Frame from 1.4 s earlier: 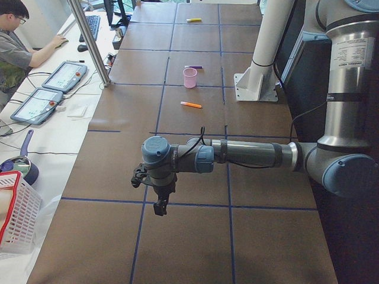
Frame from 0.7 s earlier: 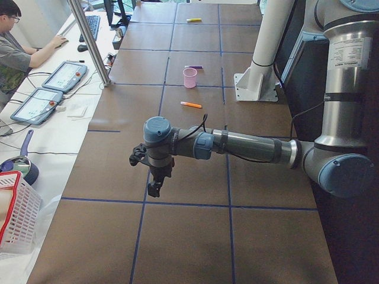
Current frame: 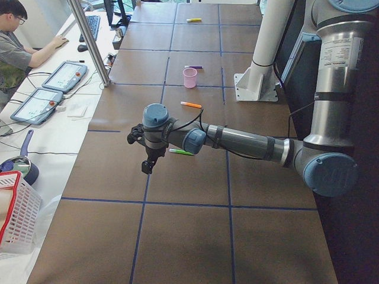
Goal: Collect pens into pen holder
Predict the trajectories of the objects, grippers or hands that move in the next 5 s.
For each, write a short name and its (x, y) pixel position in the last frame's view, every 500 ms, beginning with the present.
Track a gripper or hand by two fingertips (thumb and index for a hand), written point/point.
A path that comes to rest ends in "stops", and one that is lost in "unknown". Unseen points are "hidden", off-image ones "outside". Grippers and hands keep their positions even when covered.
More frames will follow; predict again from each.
green pen: (181, 152) (181, 152) (181, 152) (181, 152) (181, 152) (179, 144) (176, 136) (175, 125) (177, 105) (179, 84) (181, 71)
robot's left gripper: (151, 172)/(162, 157) (167, 160)/(173, 145) (175, 157)/(178, 143) (176, 157)/(179, 144) (177, 153)/(178, 149) (177, 154)/(178, 150) (176, 150)/(177, 147) (169, 124)/(170, 121) (167, 96)/(168, 94) (176, 79)/(177, 77) (179, 68)/(179, 66)

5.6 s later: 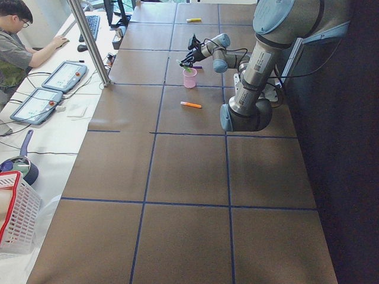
green pen: (184, 66) (188, 74) (189, 77) hidden hidden hidden hidden hidden hidden hidden hidden
yellow pen: (194, 20) (194, 20) (194, 20) (194, 20) (194, 20) (194, 20) (194, 20) (194, 20) (194, 20) (192, 19) (187, 17)
robot's left gripper: (181, 66)/(181, 64) (182, 69)/(184, 62) (186, 69)/(189, 59) (187, 81)/(190, 72) (184, 89)/(188, 79) stops
robot's right gripper: (198, 2)/outside (198, 2)/outside (198, 2)/outside (198, 2)/outside (198, 2)/outside (191, 11)/(190, 6) (191, 19)/(189, 14) (192, 21)/(191, 17) (192, 22)/(191, 18) (191, 21)/(191, 20) (185, 18)/(185, 17)

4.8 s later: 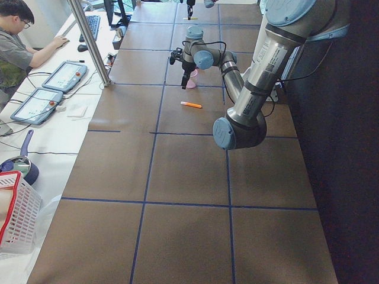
yellow pen: (190, 18) (183, 14) (177, 19) (174, 25) (178, 38) hidden hidden hidden hidden hidden hidden
robot's left gripper: (184, 89)/(188, 79) (184, 89)/(188, 79) (186, 91)/(190, 80) (183, 93)/(185, 82) (183, 93)/(185, 82) (183, 93)/(185, 82) (183, 93)/(185, 82) (183, 92)/(185, 81) (184, 93)/(185, 82) (184, 96)/(185, 85) (185, 104)/(186, 93)
robot's right gripper: (188, 20)/(188, 19) (180, 15)/(180, 14) (173, 15)/(173, 15) (171, 24)/(170, 24) (176, 38)/(176, 37) (183, 54)/(183, 53) (183, 60)/(183, 59) (184, 64)/(184, 63) (185, 66)/(184, 62) (184, 60)/(184, 54) (181, 48)/(182, 43)

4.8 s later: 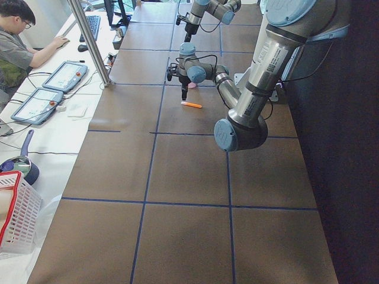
orange pen: (191, 105) (191, 105) (191, 105) (190, 103) (187, 97) (184, 90) (183, 83) (183, 76) (183, 68) (185, 69) (189, 77)
robot's left gripper: (184, 100)/(185, 89) (187, 106)/(187, 97) (188, 107)/(188, 101) (188, 107)/(188, 103) (188, 106)/(188, 104) (184, 99)/(184, 97) (176, 74)/(176, 72) (175, 59)/(176, 57) (177, 62)/(178, 60) (181, 65)/(181, 64) (182, 67)/(184, 60)
robot's right gripper: (183, 53)/(184, 47) (181, 46)/(181, 40) stops

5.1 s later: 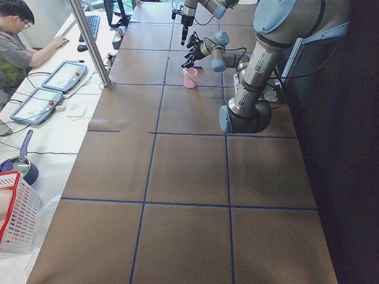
person's right hand: (62, 37)/(69, 40) (62, 37)/(69, 40) (62, 37)/(69, 40) (62, 37)/(69, 40) (62, 37)/(69, 40) (62, 37)/(69, 40) (62, 37)/(69, 40) (62, 37)/(69, 40) (58, 40)/(65, 42) (51, 44)/(56, 46) (43, 49)/(47, 50)
robot's left gripper: (182, 67)/(185, 59) (186, 63)/(190, 52) (185, 70)/(189, 59) (186, 83)/(189, 72) (185, 87)/(188, 76) stops
robot's right gripper: (182, 45)/(182, 39) (182, 45)/(182, 39) (182, 45)/(182, 39) (186, 48)/(186, 41) (188, 55)/(188, 48) (189, 61)/(190, 54) (189, 64)/(189, 58) (188, 67)/(188, 62) (189, 68)/(189, 64) stops

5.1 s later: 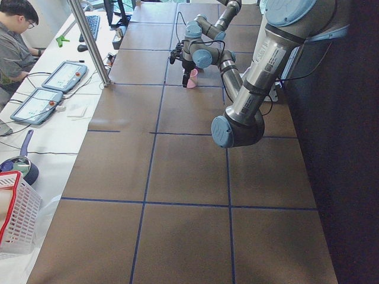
robot's left gripper: (185, 87)/(188, 77) (185, 87)/(188, 77) (185, 88)/(188, 77) (185, 90)/(188, 80) (185, 90)/(188, 80) (185, 90)/(188, 80) (185, 90)/(188, 79) (185, 89)/(188, 79) (183, 90)/(186, 79) (173, 104)/(179, 93) (164, 131)/(172, 118)
robot's right gripper: (190, 68)/(190, 67) (187, 65)/(187, 64) (180, 54)/(180, 52) (177, 48)/(178, 47) (183, 56)/(184, 55) (185, 61)/(185, 60) (186, 65)/(188, 61) (186, 63)/(189, 57) (184, 55)/(186, 48) (183, 39)/(182, 32) (183, 18)/(180, 12)

